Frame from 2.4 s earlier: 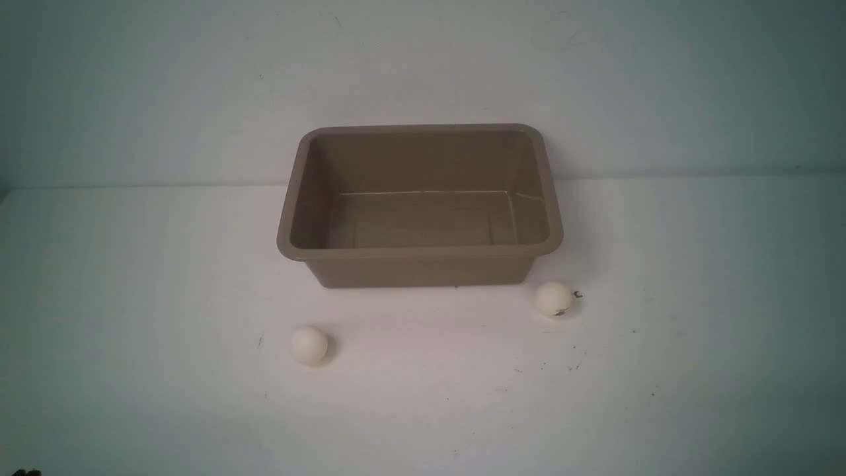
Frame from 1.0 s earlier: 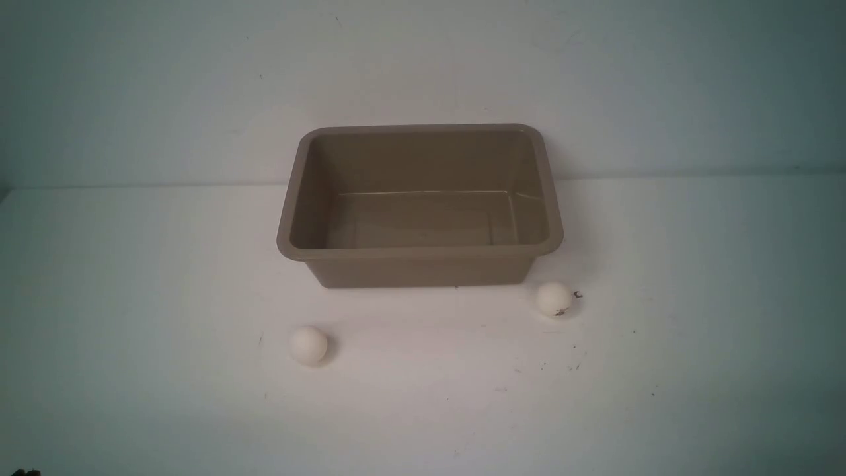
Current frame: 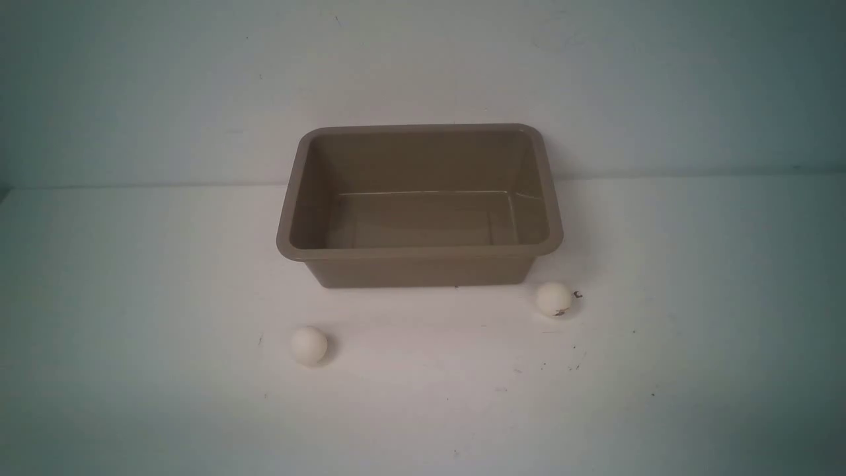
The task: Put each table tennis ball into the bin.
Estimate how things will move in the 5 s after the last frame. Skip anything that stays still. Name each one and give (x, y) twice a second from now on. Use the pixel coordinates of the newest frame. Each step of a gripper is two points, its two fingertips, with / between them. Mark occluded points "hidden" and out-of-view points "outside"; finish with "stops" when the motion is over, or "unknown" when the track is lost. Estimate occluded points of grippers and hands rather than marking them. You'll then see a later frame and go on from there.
robot's left gripper: outside outside outside outside (225, 361)/(225, 361) (318, 443)/(318, 443) (231, 307)/(243, 313) (259, 332)/(311, 356) (291, 323)/(339, 346) (300, 337)/(343, 359) (324, 331)/(352, 346)
robot's right gripper: outside outside outside outside (780, 199)/(780, 199) (712, 196)/(712, 196) (700, 206)/(700, 206) (697, 211)/(697, 211) stops

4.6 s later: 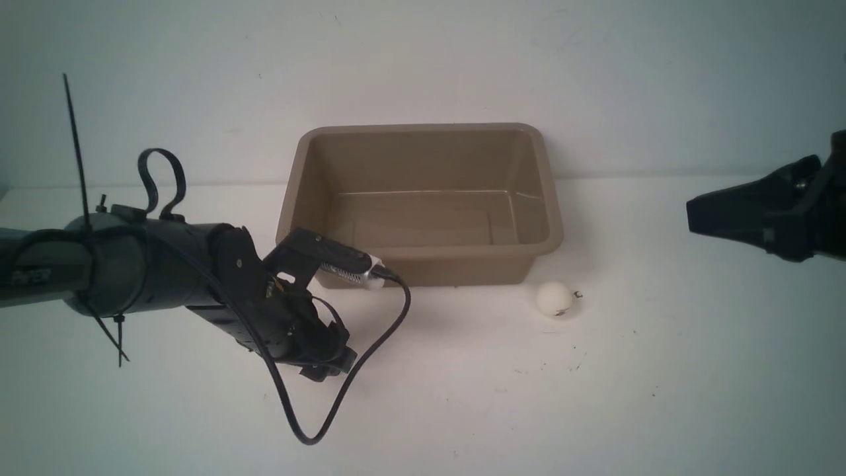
white table tennis ball: hidden hidden hidden (375, 241) (404, 235) (422, 231) (438, 228) (441, 222) (435, 219) stops
robot's left gripper: (302, 346)/(340, 364) (340, 274)/(369, 291) (347, 177)/(374, 191) (344, 186)/(385, 208) (281, 5)/(286, 8) (175, 133)/(177, 134) (138, 196)/(139, 197) stops
robot's right gripper: (691, 213)/(691, 213) (693, 220)/(693, 220) (700, 232)/(700, 232) (705, 237)/(705, 237) (688, 266)/(688, 266) (622, 323)/(624, 322) (534, 314)/(581, 289) (528, 306)/(575, 280) (535, 312)/(563, 296) (538, 331)/(562, 318) (547, 182)/(577, 167)

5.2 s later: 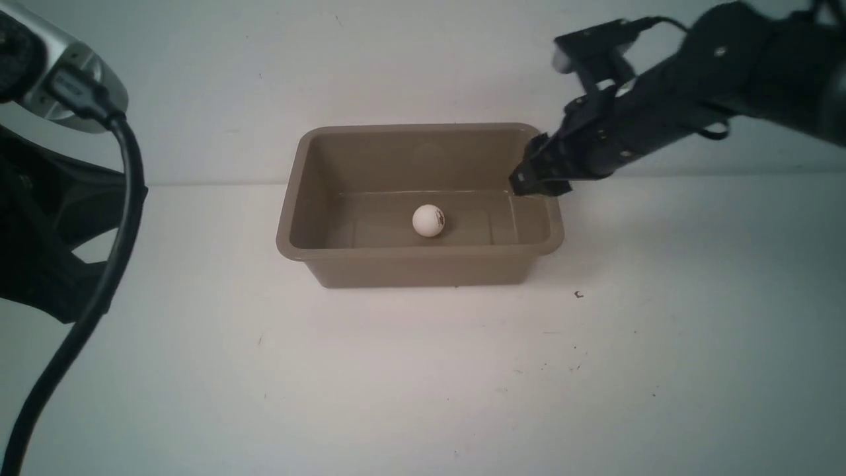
white table tennis ball: hidden hidden hidden hidden (444, 189) (455, 190) (465, 190) (466, 192) (461, 193) stops
robot's left gripper: (133, 196)/(135, 197) (132, 197)/(134, 198) (132, 197)/(134, 198) (18, 166)/(22, 168) (34, 317)/(38, 318) (52, 348)/(56, 349) (40, 347)/(44, 349) outside outside/(3, 459) stops
robot's right gripper: (517, 185)/(545, 173) (473, 190)/(497, 178) (467, 215)/(499, 198) outside outside (803, 309)/(803, 309) (803, 301)/(803, 301) (803, 302)/(803, 302) (802, 310)/(802, 310) (802, 313)/(802, 313) outside

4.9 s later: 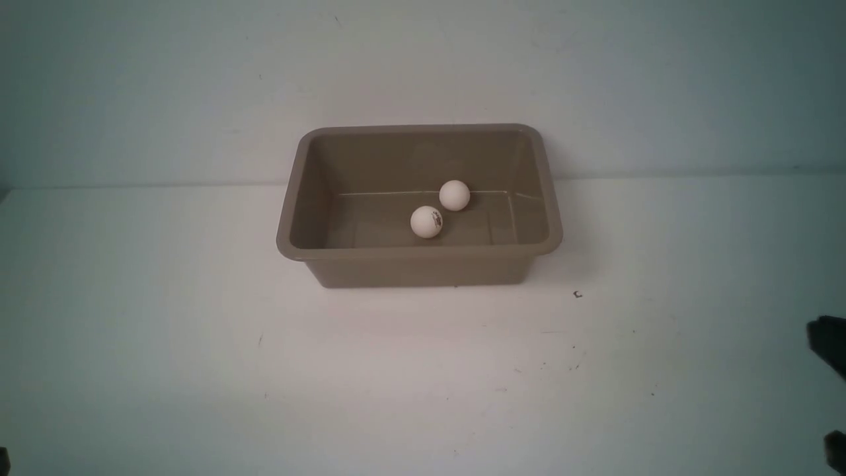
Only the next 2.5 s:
robot's right gripper: (818, 331)/(818, 331) outside outside stops

